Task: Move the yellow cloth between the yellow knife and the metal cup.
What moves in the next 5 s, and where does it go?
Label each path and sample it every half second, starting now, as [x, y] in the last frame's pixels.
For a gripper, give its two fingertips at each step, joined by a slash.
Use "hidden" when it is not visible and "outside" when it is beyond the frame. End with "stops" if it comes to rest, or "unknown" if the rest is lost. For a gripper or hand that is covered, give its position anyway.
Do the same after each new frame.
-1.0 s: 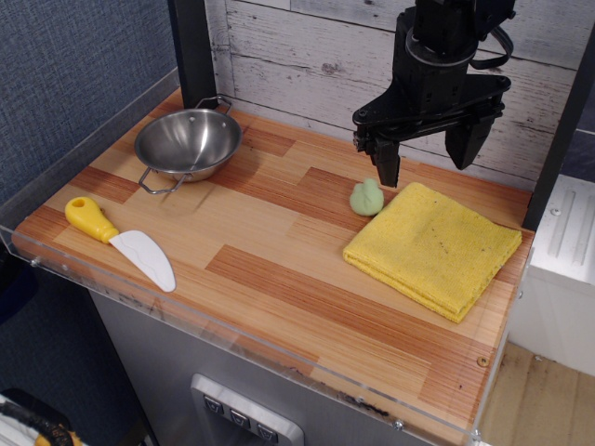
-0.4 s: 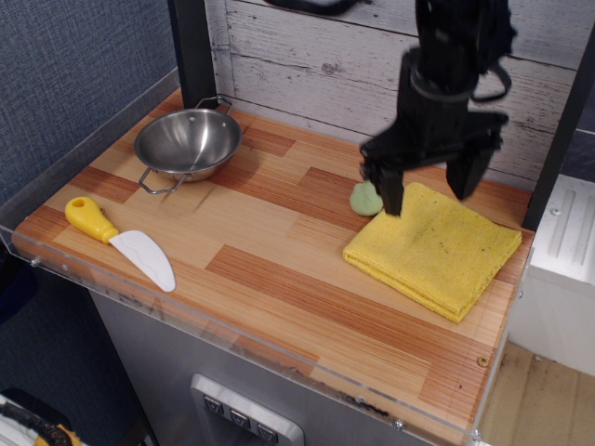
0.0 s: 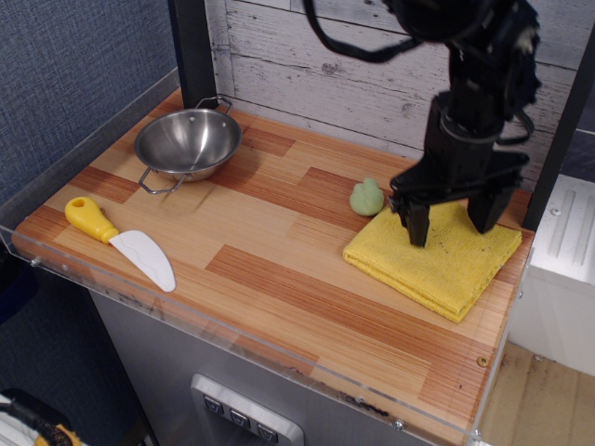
yellow folded cloth: [433, 249] [438, 251] [430, 269] [414, 293] [408, 301] [376, 311] [340, 311] [313, 290] [286, 269] [262, 256] [243, 250]
black robot gripper: [418, 245]/[483, 231] [425, 256]/[486, 244] [415, 275]/[478, 259] [399, 301]/[463, 280] [393, 311]/[456, 283] [362, 321]/[422, 291] [327, 321]/[383, 288] [302, 298]/[354, 266] [277, 276]/[325, 243] [252, 263]/[300, 231] [230, 254]/[279, 223]

